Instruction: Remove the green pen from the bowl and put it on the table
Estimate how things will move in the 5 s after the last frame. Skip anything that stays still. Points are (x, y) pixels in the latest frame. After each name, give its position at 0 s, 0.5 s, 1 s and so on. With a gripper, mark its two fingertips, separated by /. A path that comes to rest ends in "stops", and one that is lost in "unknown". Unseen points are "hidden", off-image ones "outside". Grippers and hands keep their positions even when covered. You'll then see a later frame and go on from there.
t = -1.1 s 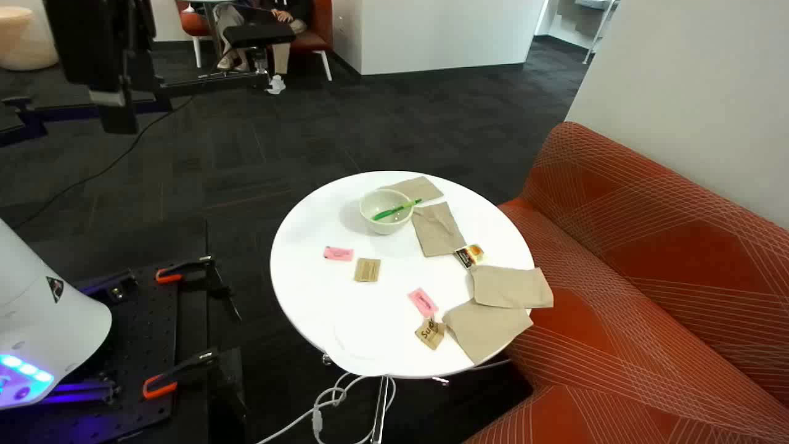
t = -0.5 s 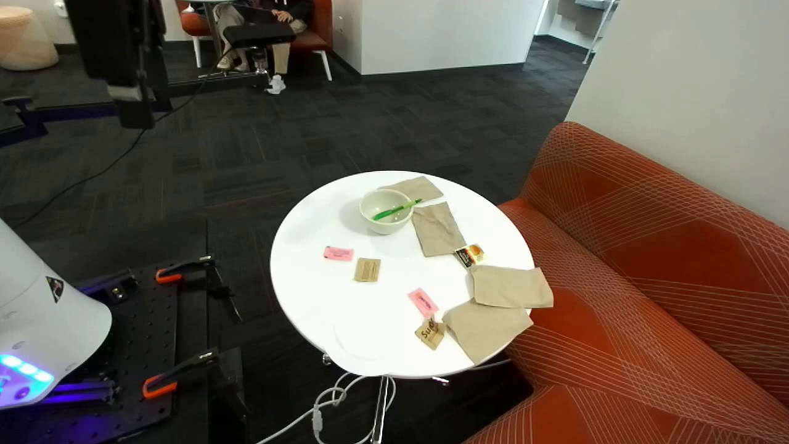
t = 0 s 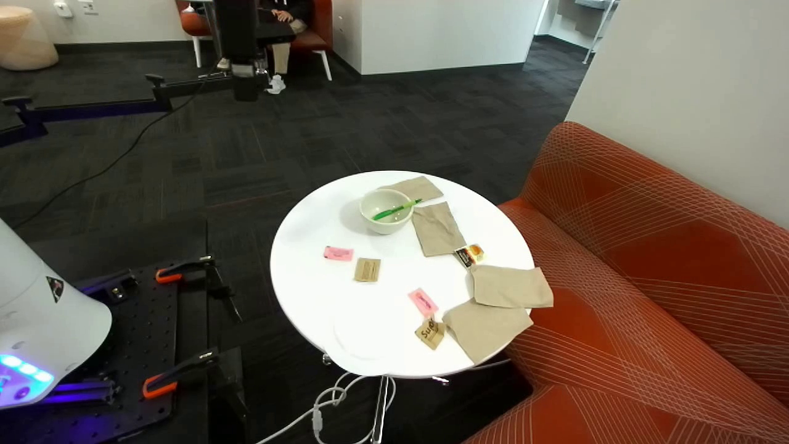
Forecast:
gripper: (251, 98)/(246, 68) (311, 92)/(310, 67) (335, 105)/(340, 82) (336, 108)/(341, 86) (349, 119)/(352, 98) (356, 149)/(359, 128) (367, 182)/(371, 159) (375, 199)/(378, 176) (384, 211)/(388, 189) (392, 214)/(396, 198) (399, 218)/(402, 204)

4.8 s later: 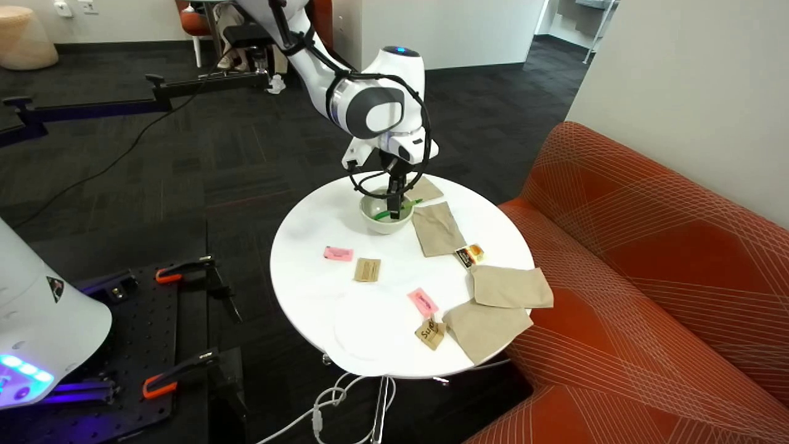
green pen: (396, 210) (397, 210) (394, 199) (381, 184) (347, 161) (318, 147) (311, 167) (309, 185) (325, 199) (330, 206) (335, 211)
gripper: (397, 217)/(400, 200) (403, 217)/(404, 211) (406, 210)/(406, 207) (394, 192)/(395, 189) (362, 167)/(362, 164) (326, 144)/(324, 142) (312, 155)/(309, 154) (321, 180)/(317, 179) (334, 195)/(330, 194) (342, 204)/(334, 203) (356, 200)/(330, 195)

